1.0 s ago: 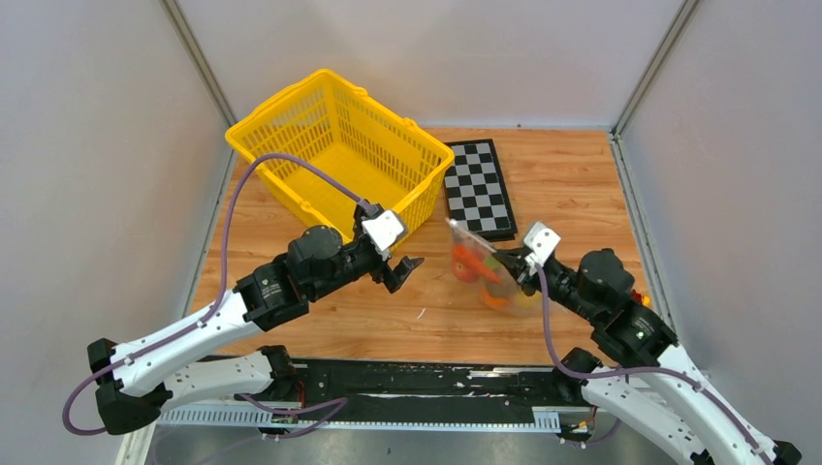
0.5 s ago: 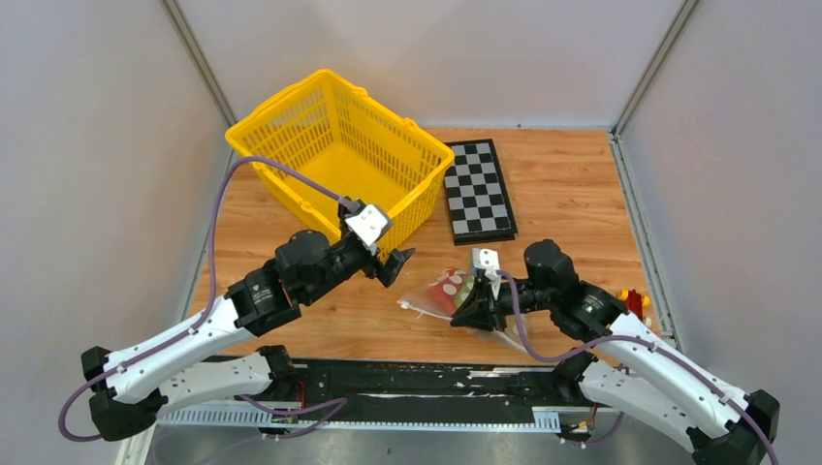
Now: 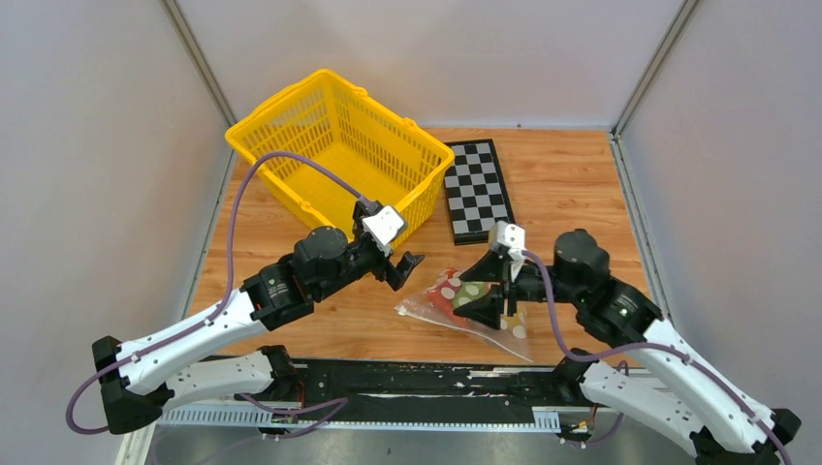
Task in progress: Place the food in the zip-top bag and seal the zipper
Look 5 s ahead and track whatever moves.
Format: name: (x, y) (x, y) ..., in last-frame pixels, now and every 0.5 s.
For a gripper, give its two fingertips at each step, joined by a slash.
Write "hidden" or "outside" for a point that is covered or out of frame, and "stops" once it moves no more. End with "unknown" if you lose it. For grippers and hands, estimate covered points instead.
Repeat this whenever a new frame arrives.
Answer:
polka-dot zip-top bag with food: (471, 311) (466, 325) (458, 348) (459, 347) (460, 337) (462, 327) (466, 312) stops
robot's left gripper: (395, 222)/(423, 254) (400, 226)/(427, 258) (406, 242)/(431, 273) (404, 286)/(425, 314) (420, 296)/(442, 318) (432, 302)/(448, 315) (437, 254)/(458, 266) (427, 241)/(453, 263) (404, 208)/(433, 235) (350, 196)/(387, 218) (267, 186)/(309, 182)
robot's right gripper: (453, 308)/(459, 277) (466, 281)/(491, 274) (446, 314)/(467, 305) (459, 296)/(488, 285) (490, 297)/(524, 308) (481, 313)/(509, 325) (491, 247)/(516, 263) (517, 220)/(550, 233) (514, 218)/(550, 220) (518, 216)/(556, 216) (526, 206)/(568, 208)

